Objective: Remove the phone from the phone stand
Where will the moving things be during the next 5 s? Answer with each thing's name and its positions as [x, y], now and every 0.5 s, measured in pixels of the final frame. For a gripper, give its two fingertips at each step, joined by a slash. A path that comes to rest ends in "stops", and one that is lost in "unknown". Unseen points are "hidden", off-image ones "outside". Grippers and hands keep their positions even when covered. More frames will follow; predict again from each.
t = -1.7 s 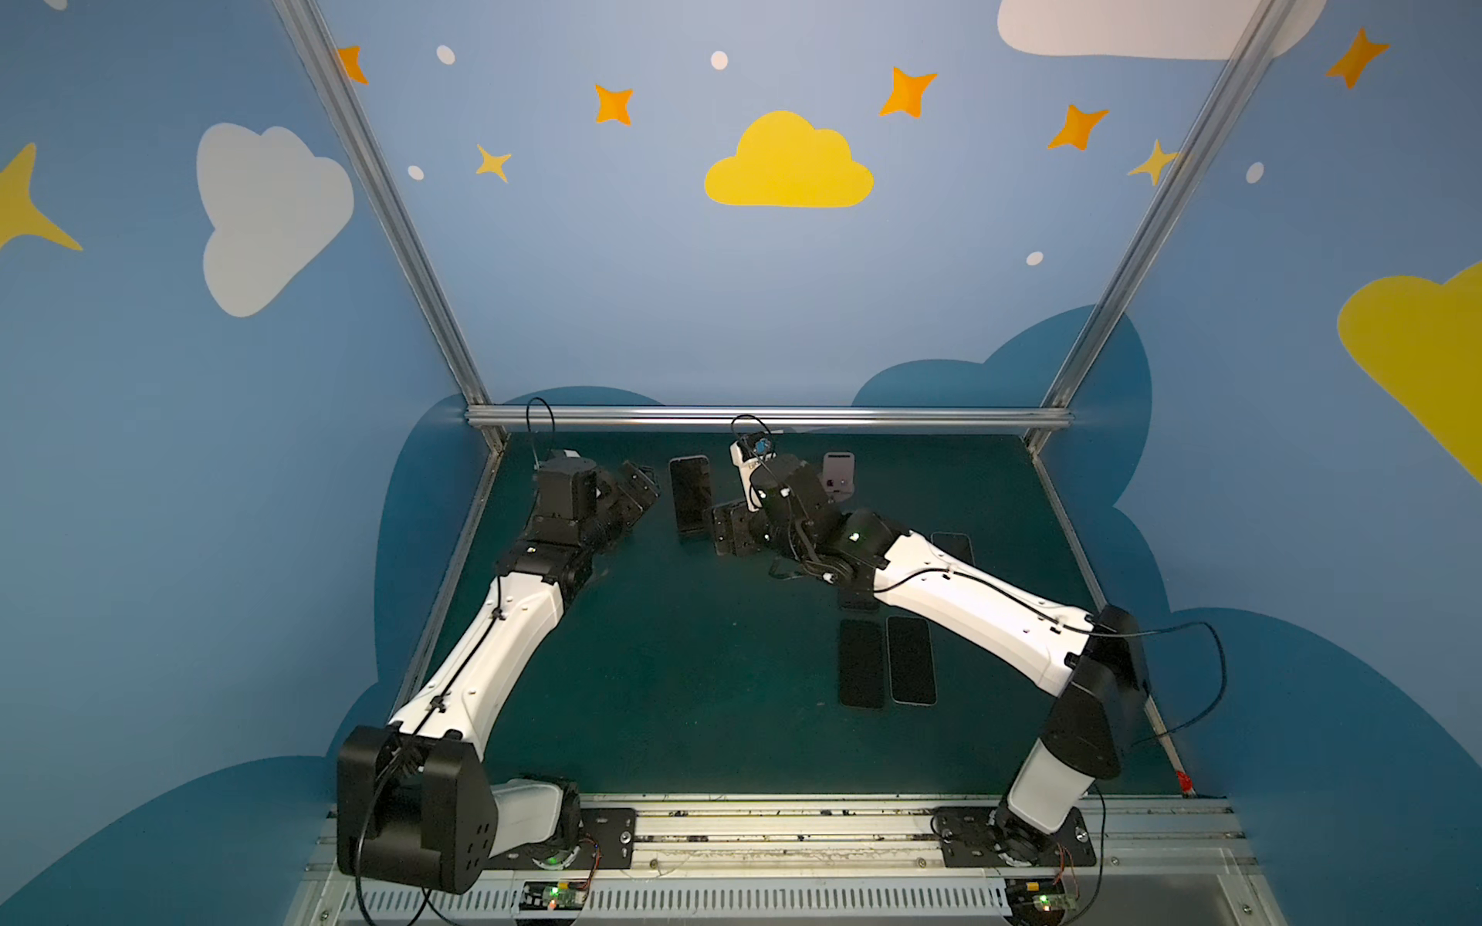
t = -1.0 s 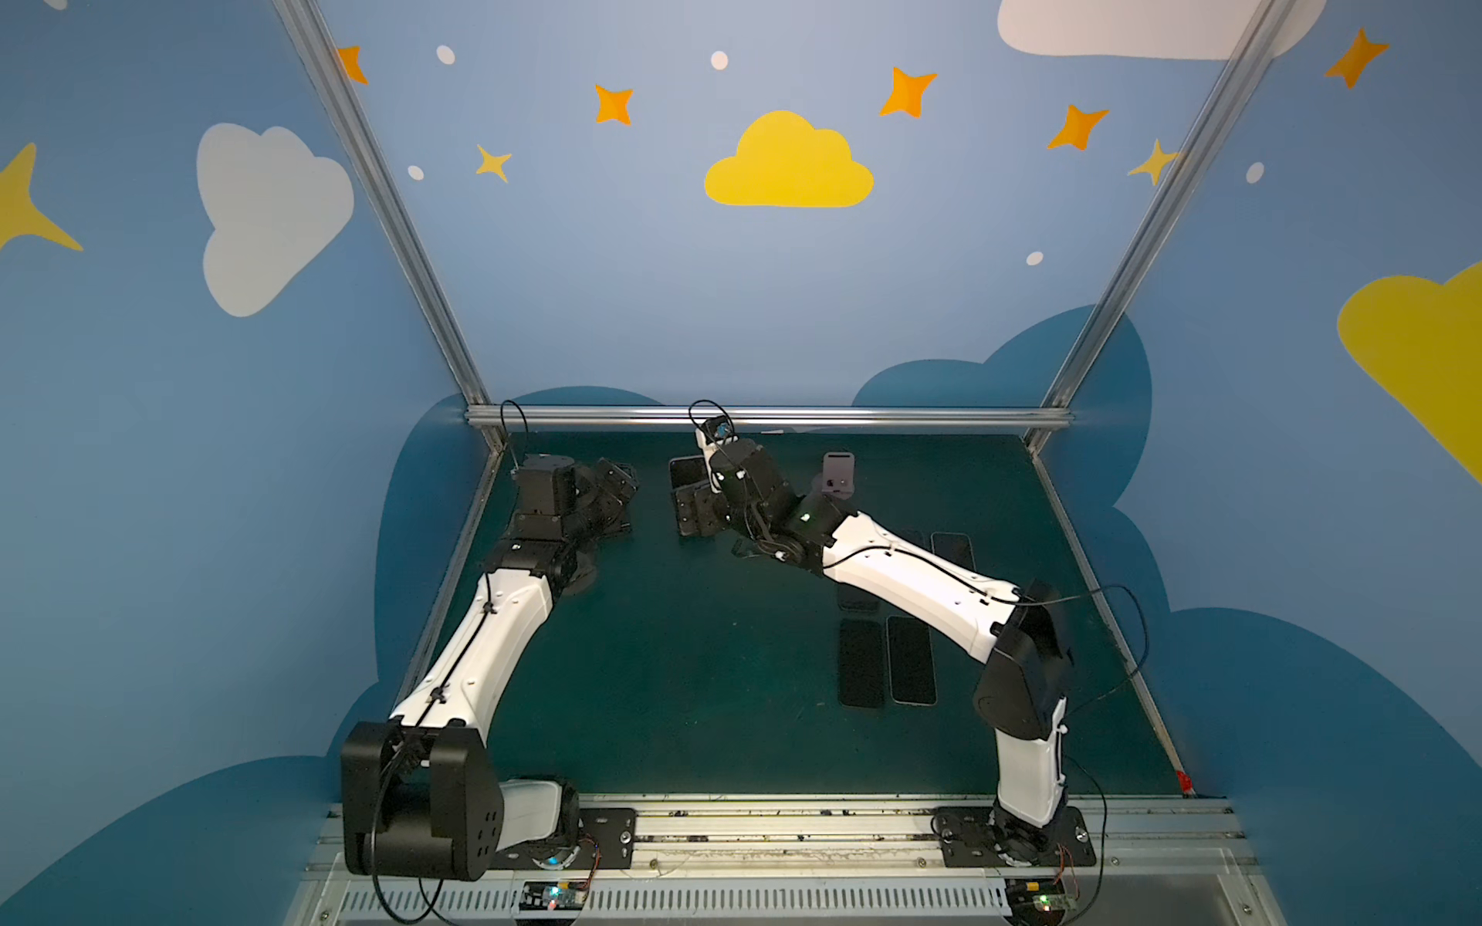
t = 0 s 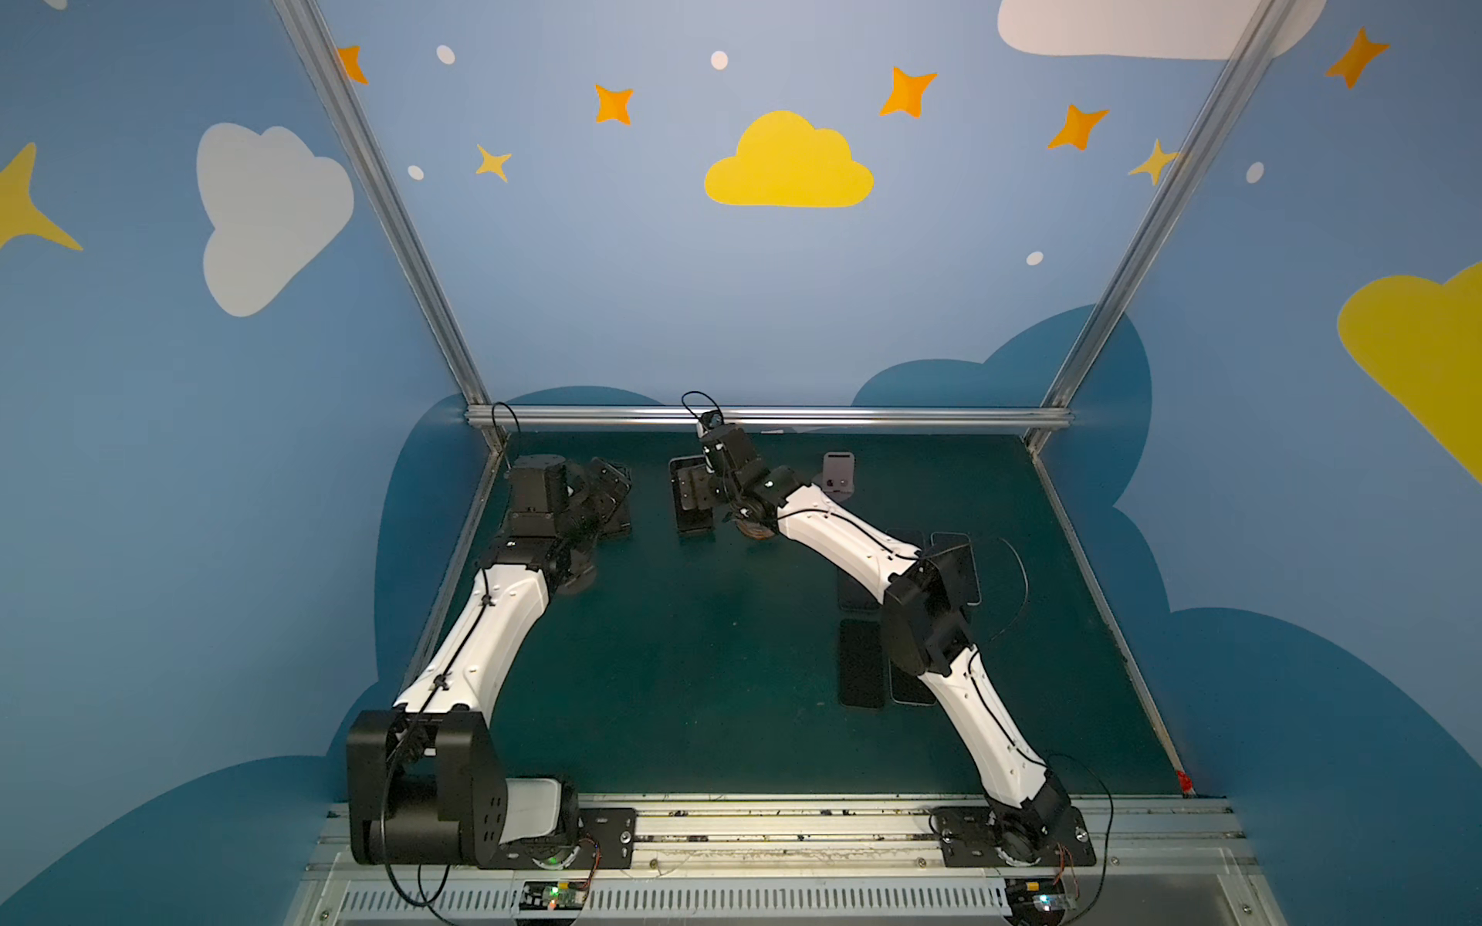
black smartphone: [692, 493] [692, 493] [692, 493] [692, 493] [692, 493] [690, 495] [688, 495] [682, 489] [699, 496] [750, 525] [790, 578]
left gripper: [604, 463]/[627, 488] [604, 463]/[627, 488] [604, 463]/[627, 488] [604, 463]/[627, 488] [604, 463]/[627, 488] [604, 461]/[627, 486] [604, 459]/[627, 484] [604, 456]/[630, 482] [614, 456]/[637, 482] [626, 456]/[647, 483] [649, 460]/[670, 489]
right gripper: [676, 493]/[709, 479] [672, 491]/[709, 481] [670, 491]/[709, 484] [669, 493]/[709, 486] [669, 496]/[709, 489] [667, 497]/[709, 491] [667, 498]/[707, 491] [661, 492]/[702, 487] [678, 499]/[720, 494] [729, 527]/[770, 523] [769, 582]/[811, 577]

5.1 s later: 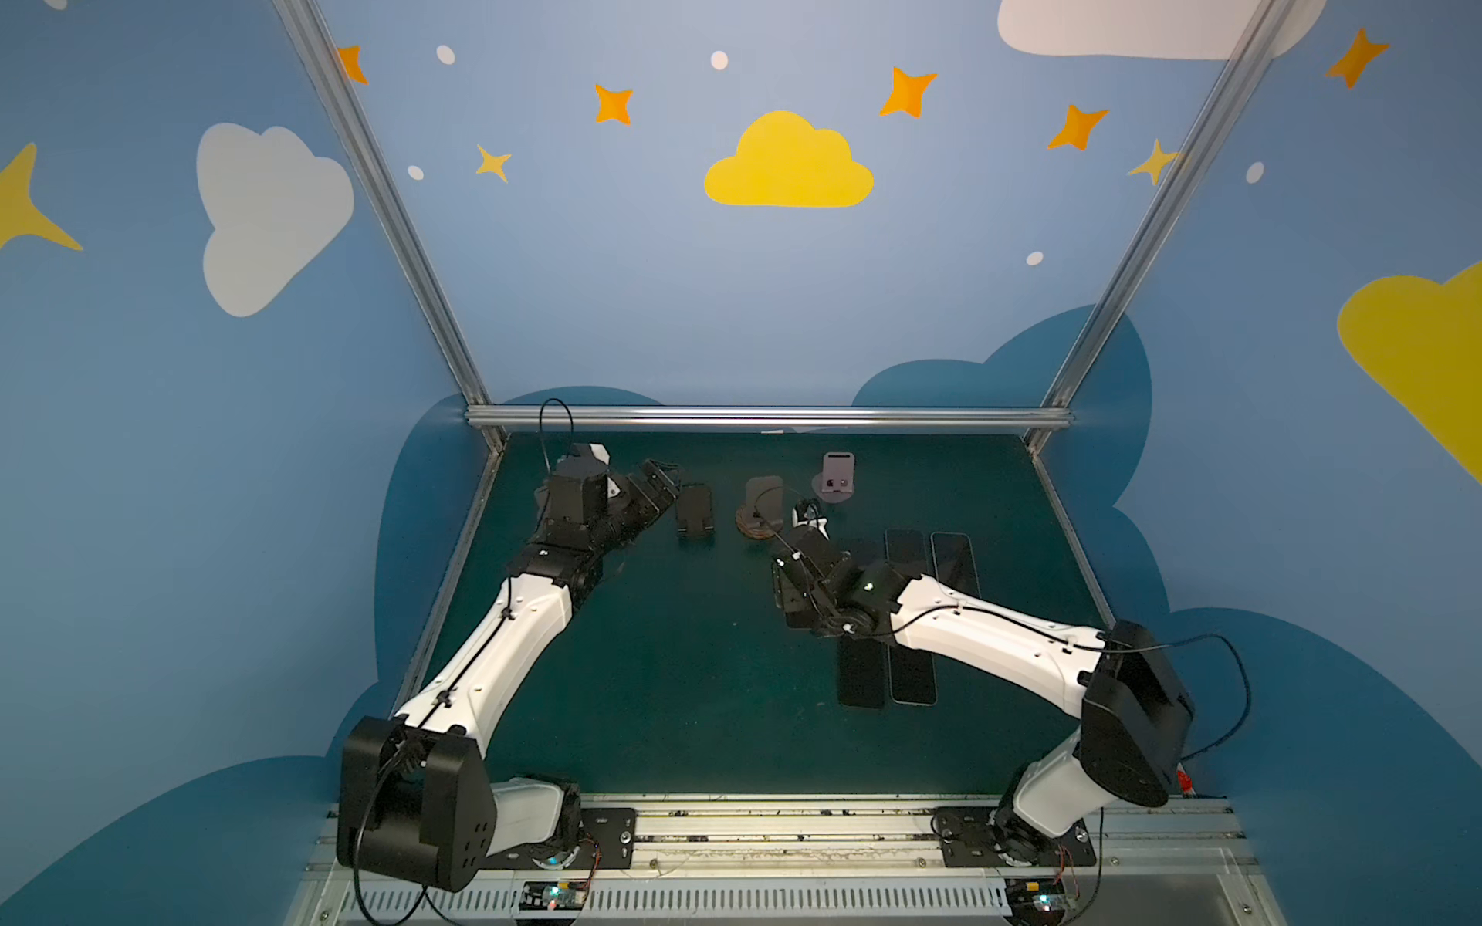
black smartphone: [797, 590] [807, 633] [804, 655] [804, 645] [811, 657] [811, 655] [813, 659] stops
right gripper: [776, 595]/[817, 590] [784, 632]/[832, 631] [780, 651]/[829, 651] [781, 640]/[830, 640] [787, 645]/[836, 645] [785, 639]/[839, 639] [782, 640]/[843, 642] [779, 645]/[843, 648] [778, 650]/[843, 653] stops

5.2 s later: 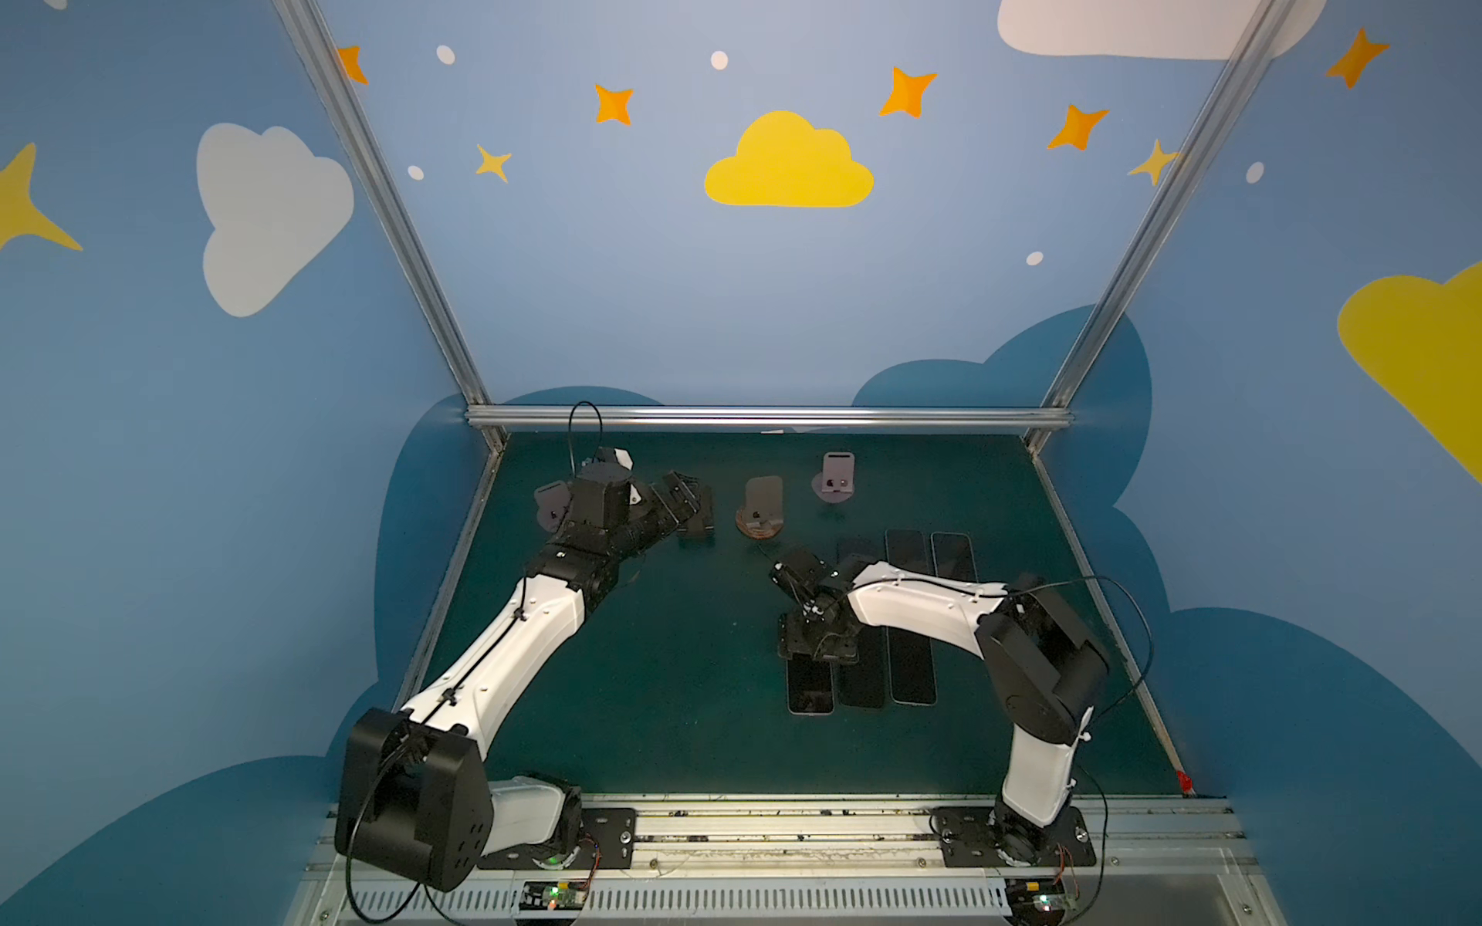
left gripper: [678, 477]/[699, 507] [681, 479]/[702, 509] [670, 471]/[690, 503] [651, 482]/[669, 515] [635, 539]/[650, 569] [624, 572]/[636, 600] [619, 568]/[629, 596] stops
right gripper: [783, 655]/[852, 657] [786, 646]/[860, 648] [821, 626]/[869, 609] [872, 619]/[875, 576] [893, 620]/[897, 586] [907, 620]/[912, 593] [913, 620]/[916, 594] [917, 624]/[919, 598] [923, 627]/[925, 601] [945, 590]/[947, 558] [945, 590]/[947, 558]

